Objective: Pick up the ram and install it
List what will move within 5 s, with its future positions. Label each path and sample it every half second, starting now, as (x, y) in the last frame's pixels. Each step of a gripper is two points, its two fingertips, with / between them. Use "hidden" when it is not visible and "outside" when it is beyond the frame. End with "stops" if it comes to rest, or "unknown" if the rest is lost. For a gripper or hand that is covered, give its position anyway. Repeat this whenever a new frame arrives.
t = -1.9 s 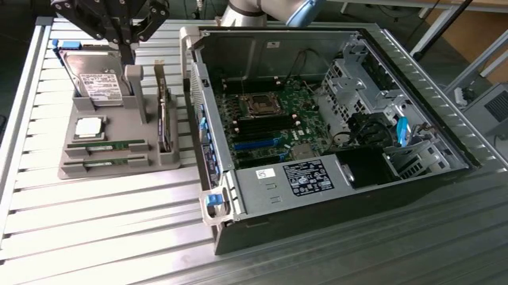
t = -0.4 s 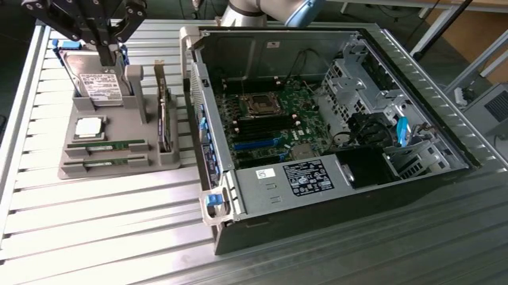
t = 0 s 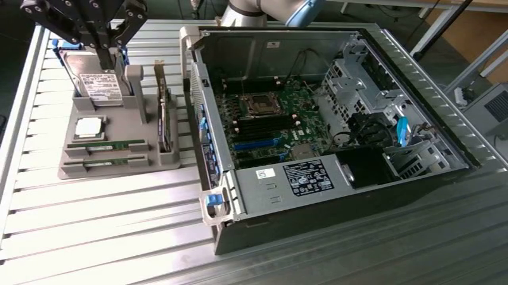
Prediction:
black robot gripper: (104, 69)/(110, 68) (104, 74)/(110, 73) (104, 75)/(110, 74) (104, 77)/(110, 76) stops

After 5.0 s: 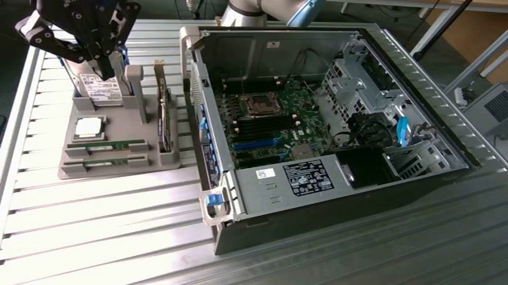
black robot gripper: (105, 80)/(110, 78) (104, 80)/(109, 78) (103, 80)/(108, 78) (102, 81)/(107, 78) (102, 81)/(106, 79) (102, 82)/(105, 80) (102, 83)/(104, 81) (102, 84)/(103, 82) (102, 88)/(103, 86) (102, 92)/(103, 90) (102, 97)/(103, 94)

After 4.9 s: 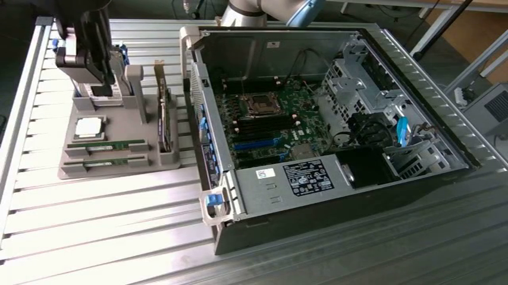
black robot gripper: (102, 96)/(103, 93) (101, 100)/(102, 97) (100, 104)/(100, 102) (98, 108)/(99, 106) (96, 115)/(97, 113) (94, 121)/(95, 118) (94, 126)/(95, 123) (95, 130)/(96, 127) (97, 134)/(98, 132) (98, 139)/(99, 137) (100, 145)/(100, 142)

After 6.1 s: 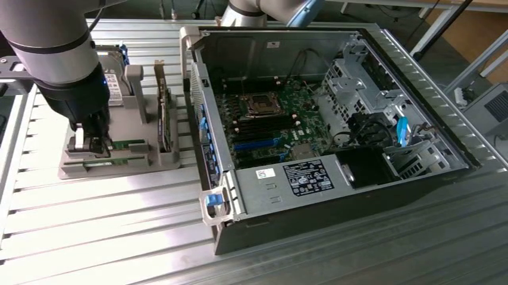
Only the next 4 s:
black robot gripper: (102, 157)/(103, 154) (102, 157)/(103, 154) (105, 159)/(106, 156) (108, 162)/(109, 160) stops

